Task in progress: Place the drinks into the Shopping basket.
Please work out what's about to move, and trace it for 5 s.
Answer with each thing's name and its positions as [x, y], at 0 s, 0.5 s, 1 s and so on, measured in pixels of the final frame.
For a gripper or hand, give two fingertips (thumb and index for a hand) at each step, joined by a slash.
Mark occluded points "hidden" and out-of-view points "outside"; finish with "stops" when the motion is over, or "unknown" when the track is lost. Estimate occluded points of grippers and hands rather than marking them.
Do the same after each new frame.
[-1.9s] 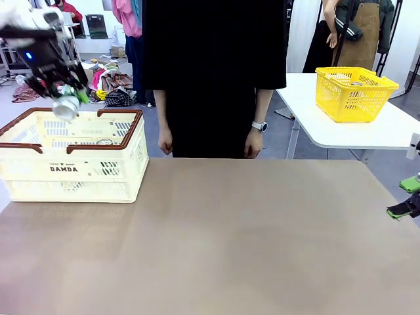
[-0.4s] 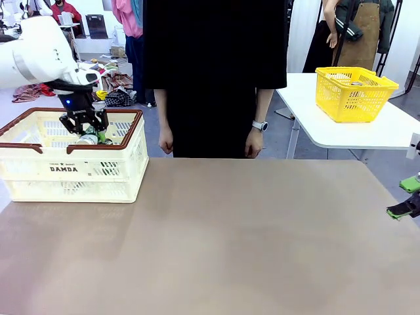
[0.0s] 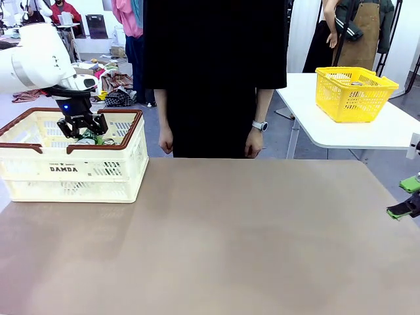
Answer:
green drink can: [87, 144] [85, 145] [83, 146] [93, 160] [98, 169] stops
blue and white drink can: [354, 96] [354, 96] [354, 96] [354, 96] [354, 96] [354, 96] [354, 96] [348, 100] [334, 110] [319, 120] [285, 140]
hand on the left: [171, 150]/[168, 154] [171, 150]/[168, 154] [170, 149]/[167, 153] [170, 149]/[168, 153] [176, 151]/[173, 155] [188, 155]/[184, 159] [214, 157]/[209, 161] [216, 156]/[211, 161] [203, 155]/[199, 159] [190, 153]/[187, 157] [179, 150]/[176, 154]
hand on the right: [247, 155]/[251, 157] [247, 155]/[251, 157] [247, 155]/[251, 157] [247, 155]/[251, 157] [249, 152]/[253, 154] [256, 143]/[258, 145] [289, 101]/[293, 101] [334, 62]/[343, 58] [322, 84]/[333, 84] [309, 107]/[324, 109] [278, 131]/[293, 138]
robot's left gripper: [101, 145]/[86, 146] [98, 146]/[84, 148] [96, 147]/[81, 149] [100, 146]/[77, 148] [100, 146]/[76, 147] [85, 112]/[61, 115] [79, 100]/[59, 112] [83, 102]/[63, 114] [17, 91]/[22, 128] outside/[10, 157] outside/[6, 151]

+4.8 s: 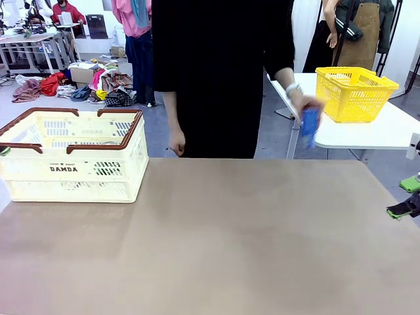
blue and white drink can: [310, 127] [249, 161] [188, 195] stops
hand on the left: [182, 152]/[179, 156] [174, 146]/[172, 150] [166, 140]/[164, 143] [175, 145]/[173, 148] [182, 145]/[180, 149] [181, 143]/[178, 146] [176, 142]/[173, 146] [171, 144]/[168, 147] stops
hand on the right: [301, 121]/[318, 125] [242, 146]/[256, 158] [183, 172]/[194, 192] [237, 151]/[246, 154] [261, 153]/[266, 154] [260, 154]/[264, 156] [257, 152]/[261, 154] [250, 152]/[254, 154] [245, 153]/[249, 154] stops
robot's left gripper: outside/[6, 150] outside/[7, 151] outside/[7, 151] outside/[8, 151] [108, 99]/[83, 127] [170, 136]/[133, 142] [196, 157]/[161, 160] [199, 156]/[165, 161] [199, 169]/[168, 177] [199, 171]/[169, 174] [202, 169]/[173, 171]

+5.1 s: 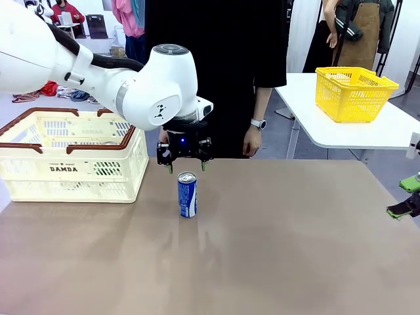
blue and white drink can: [188, 195] [188, 195] [188, 195] [188, 195] [188, 195] [171, 174] [150, 149] [149, 145] [150, 133] [119, 76] [115, 93]
robot's left gripper: [203, 169]/[173, 171] [202, 177]/[172, 178] [205, 182]/[175, 181] [199, 184]/[179, 184] [198, 184]/[180, 184] [193, 178]/[175, 178] [163, 135]/[143, 132] [160, 135]/[142, 132] [163, 127]/[144, 124] [128, 65]/[110, 65] [121, 78]/[104, 81]

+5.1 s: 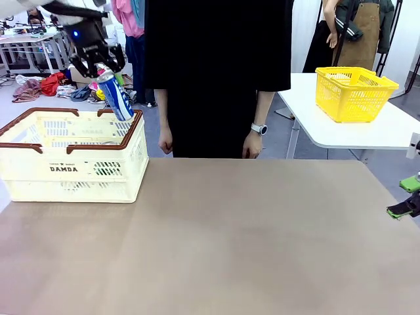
blue and white drink can: [115, 96] [108, 111] [100, 125] [95, 139] [100, 154] [102, 159] [106, 170] [108, 177] stops
robot's left gripper: [121, 85]/[105, 88] [113, 101]/[96, 103] [111, 113]/[94, 115] [103, 130]/[86, 130] [108, 144]/[91, 144] [110, 151]/[93, 151] [114, 157]/[97, 157] [118, 154]/[92, 154] [109, 131]/[80, 133] [62, 55]/[43, 77] [14, 102]/[26, 133]

